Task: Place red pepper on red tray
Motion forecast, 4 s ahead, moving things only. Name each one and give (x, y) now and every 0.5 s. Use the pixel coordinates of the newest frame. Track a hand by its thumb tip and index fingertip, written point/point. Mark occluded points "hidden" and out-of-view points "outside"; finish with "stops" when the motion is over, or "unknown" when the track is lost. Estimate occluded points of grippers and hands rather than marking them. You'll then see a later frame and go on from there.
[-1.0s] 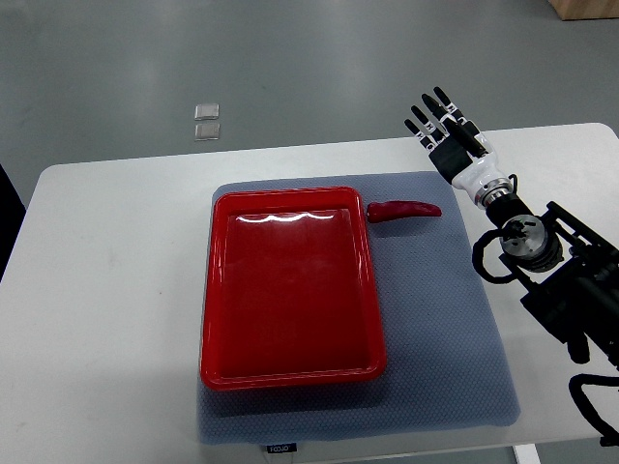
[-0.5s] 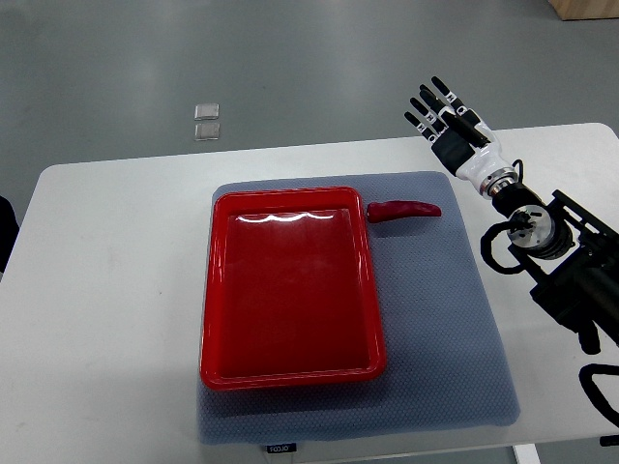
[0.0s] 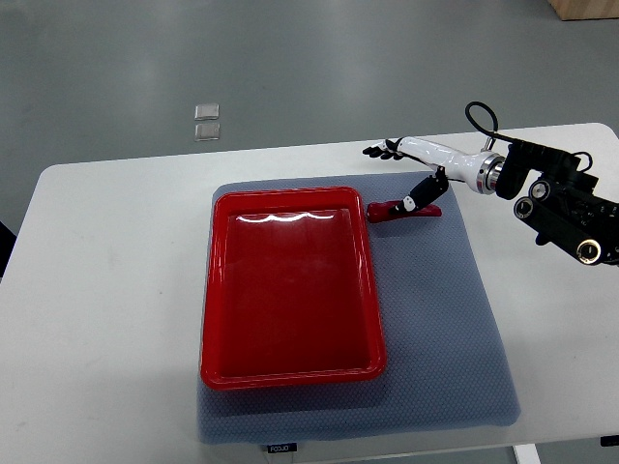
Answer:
red pepper: (402, 210) (402, 210) (402, 210) (403, 206) (398, 181) (344, 186) (321, 213) (299, 241) (286, 257)
white and black robot hand: (392, 211)/(365, 152) (403, 218)/(381, 176) (391, 222)/(372, 188) (392, 216)/(378, 198) (389, 191)/(374, 173) (337, 188)/(321, 167) (316, 177)/(305, 138) (296, 165)/(288, 109) (283, 159)/(278, 92)

